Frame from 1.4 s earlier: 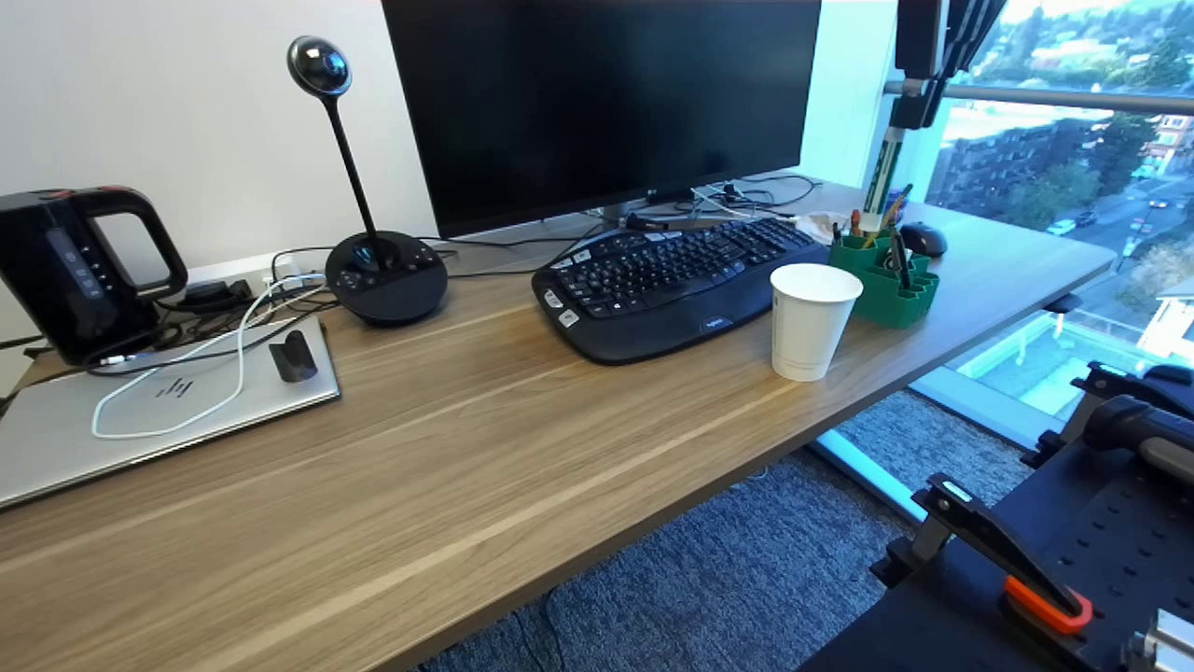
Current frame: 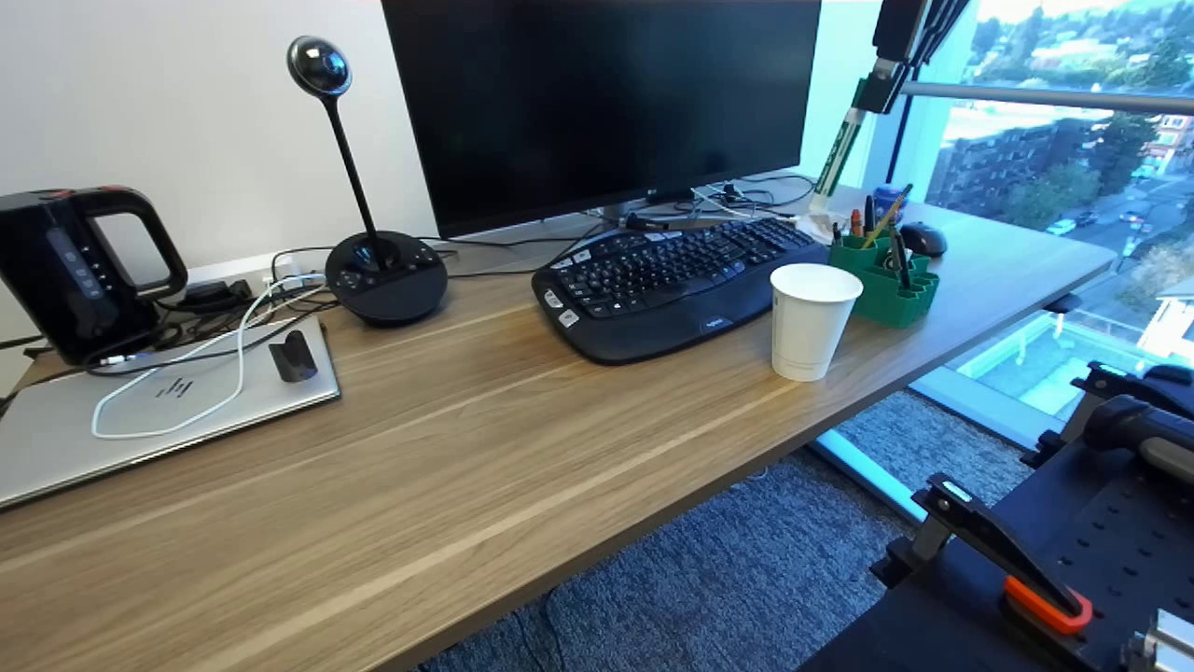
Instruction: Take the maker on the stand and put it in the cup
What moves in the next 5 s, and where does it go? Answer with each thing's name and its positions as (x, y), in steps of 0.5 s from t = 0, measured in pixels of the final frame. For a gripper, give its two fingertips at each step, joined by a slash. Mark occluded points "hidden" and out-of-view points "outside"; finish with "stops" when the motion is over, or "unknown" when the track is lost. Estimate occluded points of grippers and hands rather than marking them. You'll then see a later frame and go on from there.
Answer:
green and white marker: (841, 146) (841, 151) (843, 160) (848, 169) (856, 183) (864, 196) (869, 207) (848, 202) (838, 202) (845, 224) (808, 323)
gripper: (875, 113)/(869, 113) (875, 117)/(869, 117) (874, 127)/(869, 128) (880, 135)/(874, 137) (884, 149)/(879, 152) (891, 163)/(887, 166) (897, 174)/(892, 177) (881, 171)/(875, 174) (869, 172)/(863, 175) (873, 180)/(867, 183) (885, 172)/(865, 183)

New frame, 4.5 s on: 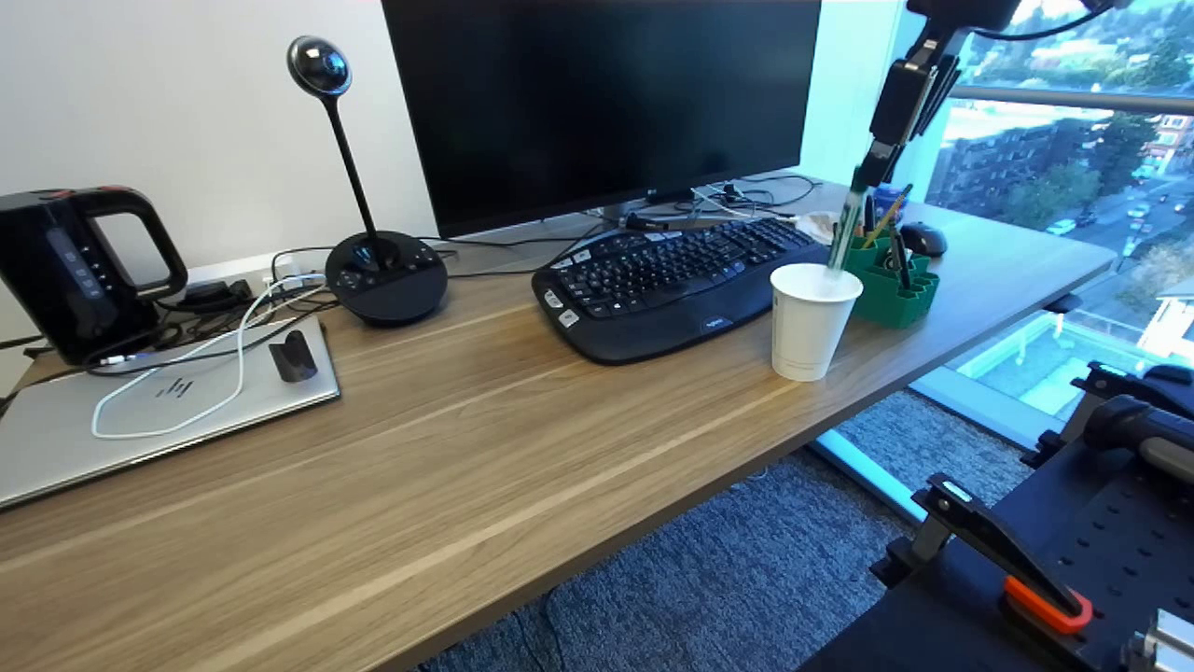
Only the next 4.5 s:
green and white marker: (845, 226) (808, 323) stops
gripper: (874, 180)/(867, 184) (886, 171)/(865, 182) (914, 154)/(881, 168) (1025, 129)/(973, 156) (1105, 128)/(1048, 156) (1093, 140)/(1040, 151) (1069, 158)/(1024, 163) stops

